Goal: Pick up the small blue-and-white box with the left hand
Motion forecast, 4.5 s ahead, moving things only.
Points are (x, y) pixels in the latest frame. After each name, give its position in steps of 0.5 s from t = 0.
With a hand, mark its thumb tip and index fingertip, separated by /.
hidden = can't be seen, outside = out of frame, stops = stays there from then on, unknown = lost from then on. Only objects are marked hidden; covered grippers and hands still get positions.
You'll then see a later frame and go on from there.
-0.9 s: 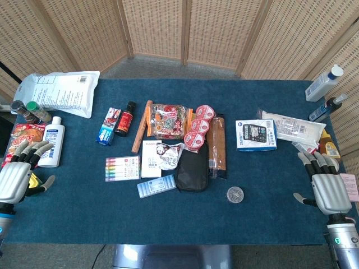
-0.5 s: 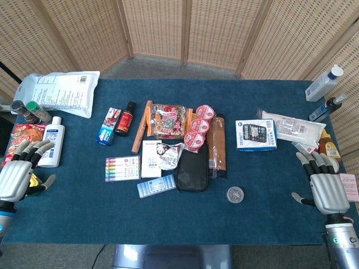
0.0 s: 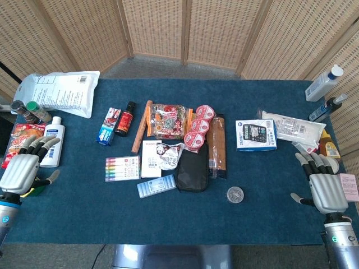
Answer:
small blue-and-white box: (109, 127) (109, 127) (109, 127) (109, 127) (109, 127) (109, 126) (110, 123) (104, 115) (97, 104) (94, 91)
left robot hand: (58, 171)/(59, 140) (76, 156)/(79, 122) (96, 143)/(97, 113) (103, 140)/(104, 111) (110, 142)/(108, 116) (111, 142)/(111, 116) (111, 138)/(111, 113) (104, 129)/(103, 106) (97, 121)/(96, 94) (93, 112)/(93, 80)
right robot hand: (291, 194)/(296, 154) (298, 195)/(305, 155) (307, 197)/(316, 156) (311, 197)/(322, 157) (312, 200)/(326, 160) (315, 203)/(330, 163) (318, 205)/(335, 165) (319, 205)/(336, 165) (314, 206)/(330, 165) (314, 207)/(327, 165)

